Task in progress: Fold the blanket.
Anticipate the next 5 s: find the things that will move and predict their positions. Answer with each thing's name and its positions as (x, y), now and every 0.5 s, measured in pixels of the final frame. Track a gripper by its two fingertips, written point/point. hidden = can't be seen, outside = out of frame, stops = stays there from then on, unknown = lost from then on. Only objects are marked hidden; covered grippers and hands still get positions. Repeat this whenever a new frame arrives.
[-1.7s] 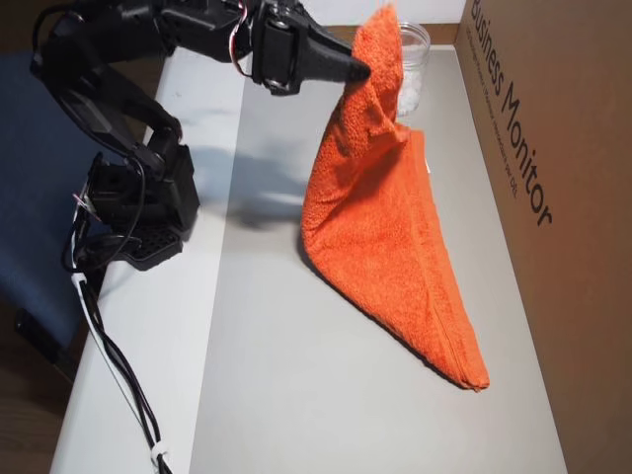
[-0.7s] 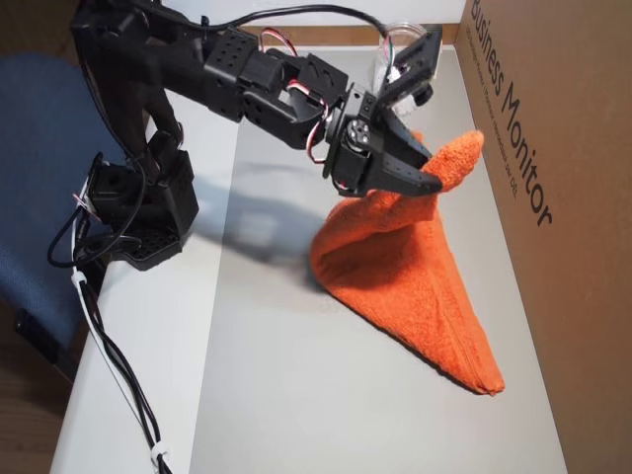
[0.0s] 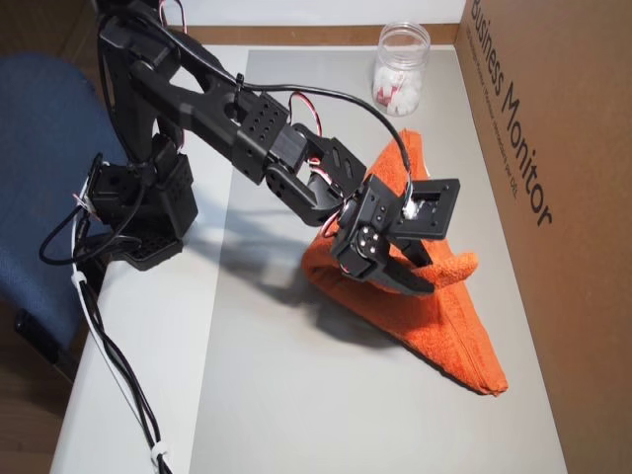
orange towel: (412, 276) (418, 279) (424, 281) (428, 282) (424, 279) stops
black gripper: (433, 289)/(434, 275) (455, 297)/(458, 282) (478, 304)/(481, 289) (495, 320)/(498, 305) (481, 367)/(491, 350) (458, 388)/(478, 361) (453, 394)/(478, 358) (456, 400)/(471, 356) (453, 375)/(460, 337) (445, 328)/(448, 309) (424, 288)/(427, 273)

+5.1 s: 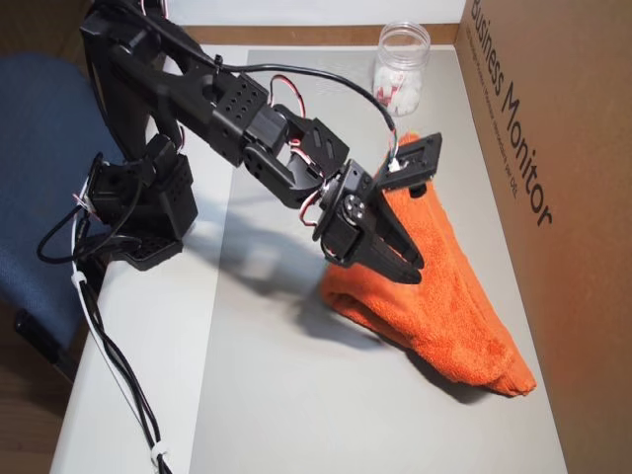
black gripper: (420, 280)/(423, 266) (397, 203)/(400, 192) (373, 153)/(377, 141) (355, 121)/(357, 112) (328, 107)/(329, 98) (299, 127)/(300, 116) (286, 143)/(286, 131) (277, 166)/(278, 153) (274, 185)/(275, 173) (272, 198)/(273, 188) (270, 211)/(271, 201)

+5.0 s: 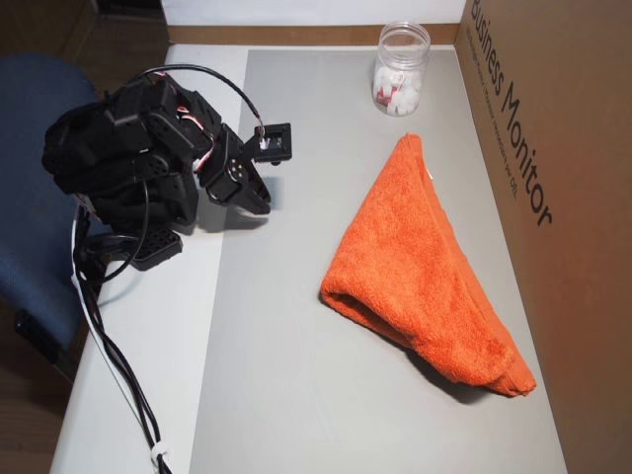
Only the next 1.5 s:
black gripper: (270, 211)/(271, 201) (269, 215)/(270, 204) (257, 223)/(258, 212) (257, 223)/(258, 212)

